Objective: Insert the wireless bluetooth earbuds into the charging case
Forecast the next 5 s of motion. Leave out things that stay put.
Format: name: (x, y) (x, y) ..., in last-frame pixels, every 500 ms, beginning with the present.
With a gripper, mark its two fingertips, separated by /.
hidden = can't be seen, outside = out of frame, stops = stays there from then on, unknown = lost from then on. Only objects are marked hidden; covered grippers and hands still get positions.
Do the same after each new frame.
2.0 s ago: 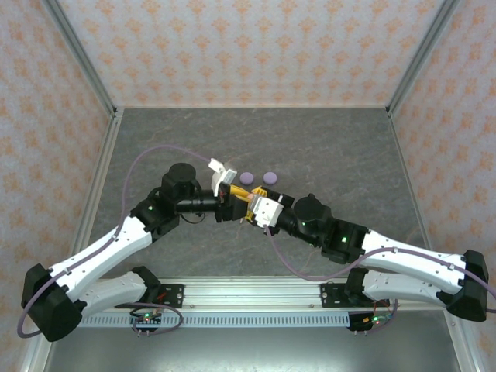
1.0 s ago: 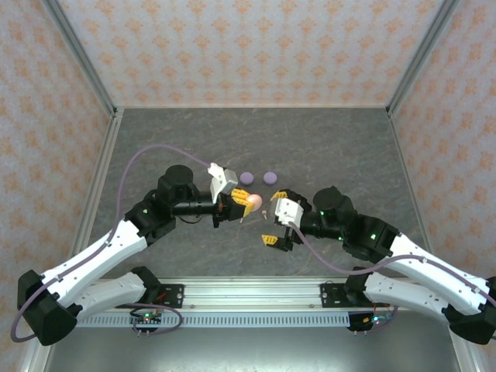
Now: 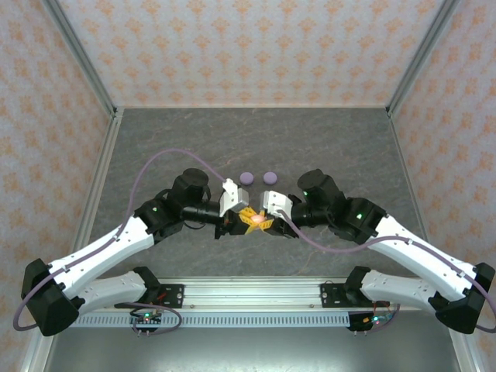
pink round charging case: (257, 219) (257, 220) (257, 219) (257, 218) (256, 216) (254, 215) (242, 215) (236, 215) stops
robot's left gripper: (257, 220)/(257, 224) (256, 217)/(257, 229) (257, 221)/(257, 224) (256, 221)/(257, 224) (255, 220)/(256, 223) (251, 218)/(252, 221) (236, 221)/(237, 224) stops
robot's right gripper: (260, 224)/(261, 216) (261, 224)/(262, 216) (261, 224)/(262, 213) (259, 220)/(265, 198) (263, 204)/(272, 185) (270, 195)/(284, 177) (269, 208)/(283, 202) (260, 215)/(271, 211) (260, 217)/(268, 214) stops

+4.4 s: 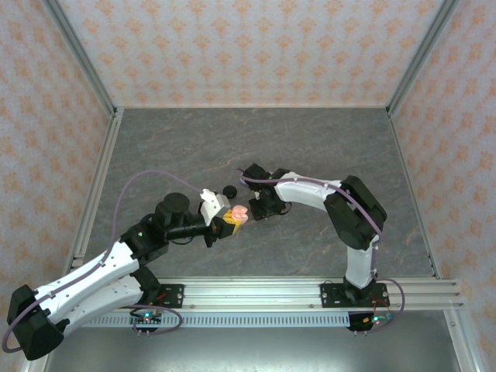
pink round charging case: (239, 214) (239, 214) (238, 206) (237, 198) (237, 195) (237, 195) (236, 194) (230, 195) (219, 198) (215, 201) (212, 204)
robot's left gripper: (239, 218)/(240, 221) (239, 218)/(240, 221) (238, 213)/(240, 216) (237, 200)/(239, 203) (238, 200)/(240, 202) (238, 199)/(240, 202) (238, 198)/(240, 201) (238, 197)/(240, 200) (222, 201)/(224, 203) (213, 207)/(216, 210) (214, 209)/(216, 211)
robot's right gripper: (259, 215)/(268, 212) (261, 215)/(267, 212) (260, 203)/(265, 202) (261, 179)/(266, 179) (246, 188)/(251, 186) (241, 189)/(245, 188) (239, 190)/(244, 189) (242, 189)/(256, 186) (256, 191)/(273, 188) (244, 211)/(259, 208) (236, 214)/(248, 210)

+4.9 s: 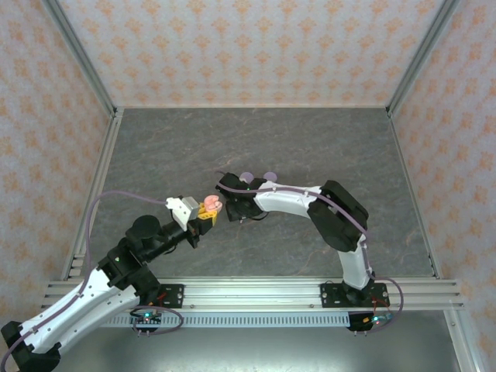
pink round charging case: (212, 204) (213, 204) (214, 204) (215, 204) (223, 203) (232, 203) (242, 203) (246, 203) (241, 203) (237, 203) (237, 204)
pink earbud: (217, 205) (218, 205) (219, 205) (219, 205) (227, 204) (235, 203) (245, 203) (249, 203) (244, 203) (240, 204) (240, 205)
pink earbud: (242, 218) hidden hidden hidden hidden hidden (267, 245) (290, 247) (305, 248) stops
robot's left gripper: (214, 208)/(216, 211) (214, 209)/(217, 211) (216, 209)/(218, 211) (216, 208)/(219, 211) (227, 209)/(229, 212) (237, 209)/(238, 212) (243, 207)/(245, 210) (247, 209)/(249, 212) (239, 207)/(241, 210) stops
robot's right gripper: (234, 213)/(247, 210) (239, 213)/(247, 211) (239, 216)/(246, 214) (243, 219)/(248, 217) (251, 180)/(257, 177) (241, 197)/(246, 192) (248, 208)/(252, 202) (257, 206)/(263, 199) (291, 202)/(305, 202) (304, 242)/(314, 242) (305, 244)/(313, 245)

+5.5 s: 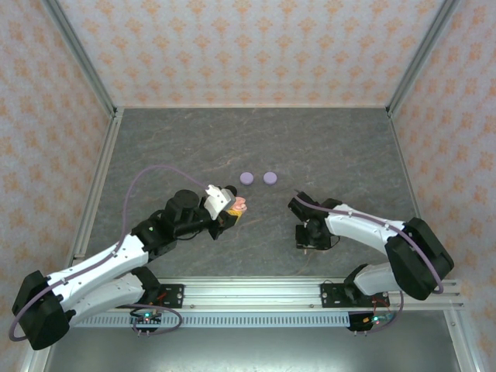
pink round charging case: (238, 205) (238, 205) (242, 202) (247, 200) stops
pink earbud: (241, 205) (241, 205) (245, 203) (251, 200) (253, 199) hidden hidden hidden hidden hidden (254, 198)
pink earbud: (305, 248) (305, 249) hidden hidden hidden hidden hidden hidden hidden hidden (255, 202)
robot's left gripper: (238, 209)/(240, 212) (238, 209)/(240, 212) (240, 206)/(242, 209) (248, 204)/(249, 206) stops
robot's right gripper: (303, 246)/(312, 246) (304, 246)/(310, 246) (289, 220)/(294, 220) (267, 194)/(271, 194) (253, 196)/(257, 195) (252, 195)/(256, 194) (252, 191)/(256, 190) (251, 191)/(255, 190) (253, 194)/(257, 193) (250, 197)/(257, 195) (257, 184)/(269, 181)

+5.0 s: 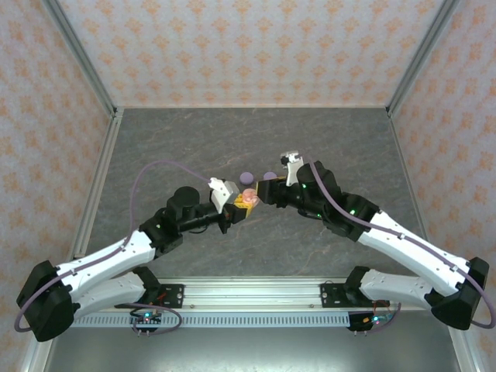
pink round charging case: (250, 197) (250, 196) (250, 196) (249, 195) (249, 195) (249, 196) (250, 199) (252, 203) (252, 208) (244, 223) (245, 227)
robot's left gripper: (250, 201)/(252, 204) (249, 201)/(251, 204) (249, 201)/(251, 204) (249, 201)/(251, 203) (249, 201)/(251, 203) (249, 201)/(251, 203) (251, 203)/(253, 206) (253, 205)/(255, 208) (253, 205)/(255, 208) (241, 230)/(243, 231) (241, 228)/(250, 232)
robot's right gripper: (258, 184)/(269, 182) (265, 198)/(273, 196) (261, 201)/(268, 199) (257, 200)/(264, 198) (253, 199)/(260, 196) (251, 198)/(257, 195) (256, 192)/(270, 188) (248, 193)/(255, 191) (260, 190)/(268, 186) (285, 187)/(309, 191) (290, 188)/(314, 193)

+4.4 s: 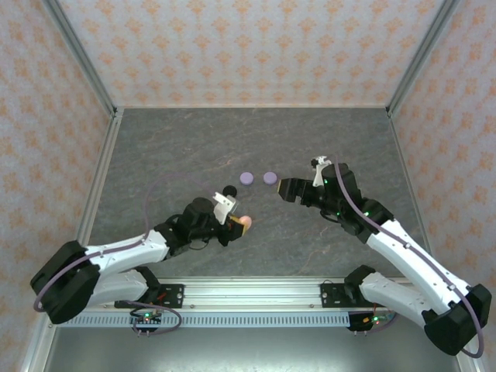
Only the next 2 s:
robot's left gripper: (244, 224)/(246, 226) (242, 229)/(248, 232) (221, 203)/(243, 210) (137, 193)/(167, 183) (130, 198)/(159, 190)
robot's right gripper: (282, 184)/(304, 186) (288, 189)/(313, 194) (313, 176)/(339, 184) (341, 179)/(367, 188) (338, 172)/(364, 179)

